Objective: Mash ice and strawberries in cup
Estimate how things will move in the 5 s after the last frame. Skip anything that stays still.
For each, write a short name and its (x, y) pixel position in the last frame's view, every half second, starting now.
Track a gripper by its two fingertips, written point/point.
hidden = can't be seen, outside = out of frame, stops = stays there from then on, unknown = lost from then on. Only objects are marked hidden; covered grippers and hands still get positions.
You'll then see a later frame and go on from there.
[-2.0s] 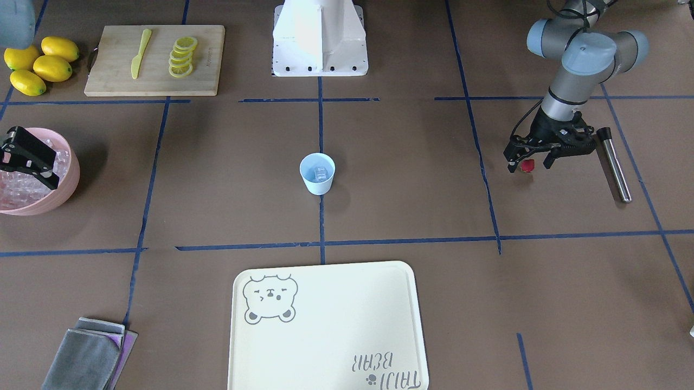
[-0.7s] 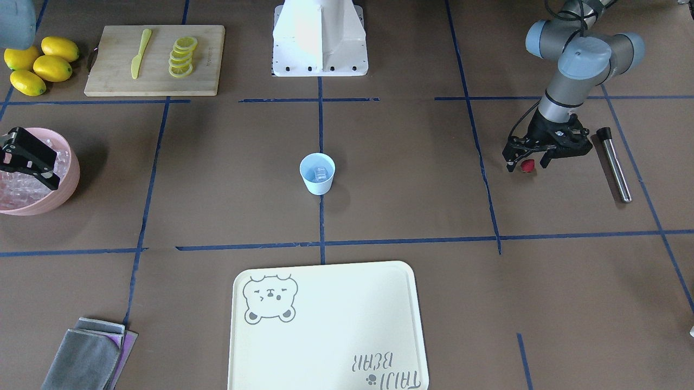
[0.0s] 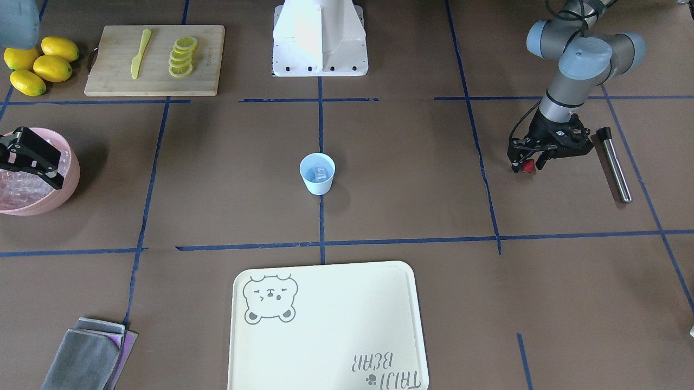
red strawberry: (527, 166) (509, 160) (492, 155) (450, 151) (381, 148) (313, 146) (313, 155) (315, 165) stops
robot's left gripper: (539, 168)/(513, 171) (532, 165)/(521, 166) (516, 157)/(504, 159) (441, 143)/(428, 145) (332, 121)/(320, 124) (312, 145)/(299, 148) (323, 169)/(310, 172) (322, 173)/(309, 176) (320, 170)/(307, 173) (319, 168)/(307, 171) (318, 161)/(302, 164)
robot's right gripper: (60, 186)/outside (70, 185)/(10, 194) (62, 185)/(2, 195) outside outside outside stops

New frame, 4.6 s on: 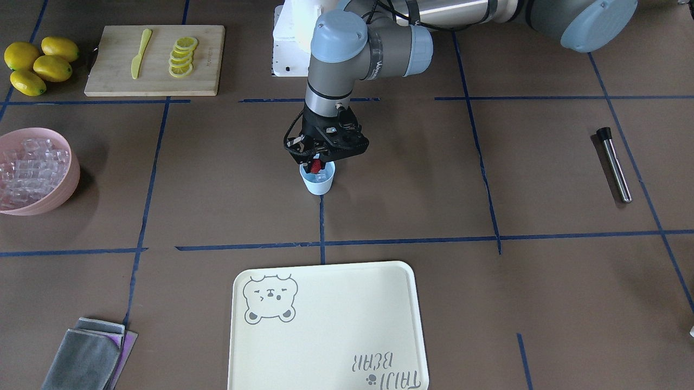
robot's left gripper: (319, 167)/(306, 170) (321, 159)/(299, 164) (325, 153)/(293, 160) (354, 156)/(315, 162) (462, 154)/(420, 156) (592, 142)/(547, 141) (657, 130)/(613, 126) (663, 158)/(624, 157) (667, 179)/(632, 181) (650, 187)/(616, 190) (643, 187)/(610, 190)

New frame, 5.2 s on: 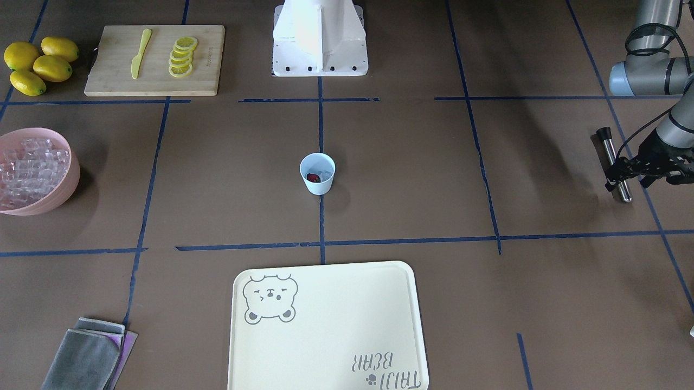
steel muddler with black tip: (614, 165) (614, 165) (613, 164) (603, 160) (599, 155) (555, 169) (504, 188) (435, 176) (405, 158) (393, 141) (376, 135)
robot's left gripper: (642, 187)/(609, 190) (636, 185)/(603, 188) (630, 187)/(603, 188) (613, 185)/(603, 185) (608, 182)/(598, 181) (597, 192)/(584, 188) (522, 218)/(508, 213) (440, 197)/(426, 189) (411, 176)/(397, 167) (407, 142)/(391, 134) (388, 120)/(373, 111)

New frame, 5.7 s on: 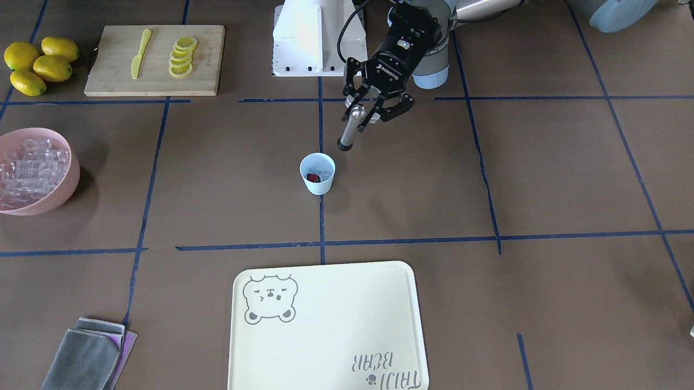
steel muddler with black tip: (351, 128) (342, 139) (332, 151) (327, 158) (325, 161) (323, 163) (324, 165) (324, 166) (321, 166) (325, 144) (329, 118)
robot's left gripper: (358, 127)/(345, 118) (341, 140)/(327, 132) (336, 153)/(322, 145) (329, 160)/(315, 152) (327, 164)/(314, 156) (327, 164)/(314, 156) (327, 166)/(314, 159) (328, 167)/(315, 160) (325, 167)/(312, 160) (322, 160)/(308, 152) (330, 124)/(316, 114)

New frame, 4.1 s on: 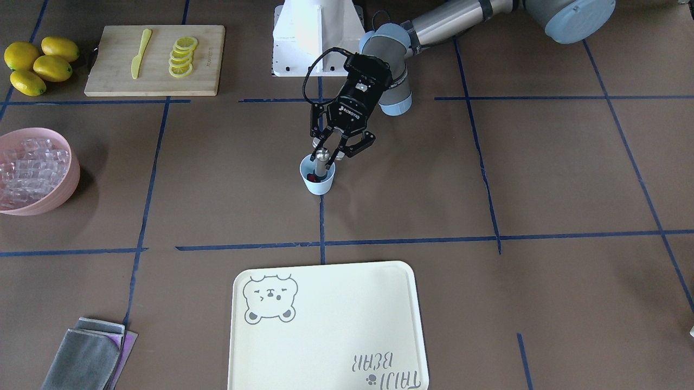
steel muddler with black tip: (321, 166) (325, 141) (330, 115) (359, 120) (395, 134) (434, 147) (482, 154) (529, 161) (561, 164) (587, 166) (613, 167)
robot's left gripper: (325, 166)/(312, 159) (322, 158)/(308, 150) (332, 118)/(318, 108) (361, 72)/(345, 60) (390, 111)/(374, 99) (445, 170)/(431, 162) (502, 187)/(491, 184) (542, 188)/(532, 188) (587, 187)/(576, 187) (623, 190)/(611, 190) (634, 192)/(622, 192)

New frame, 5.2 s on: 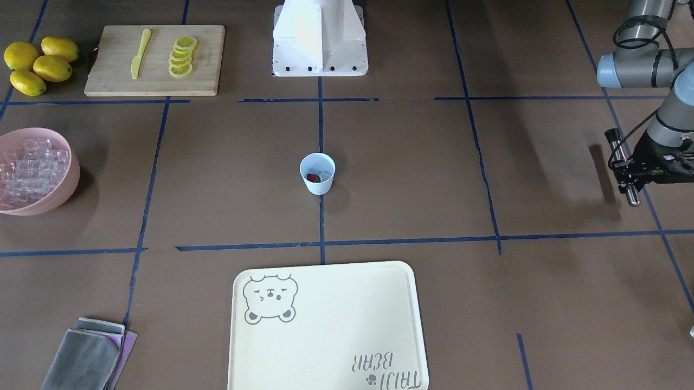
robot's left gripper: (635, 192)/(622, 192) (636, 191)/(622, 192) (650, 188)/(613, 190) (684, 188)/(642, 186) outside/(684, 164) outside outside stops

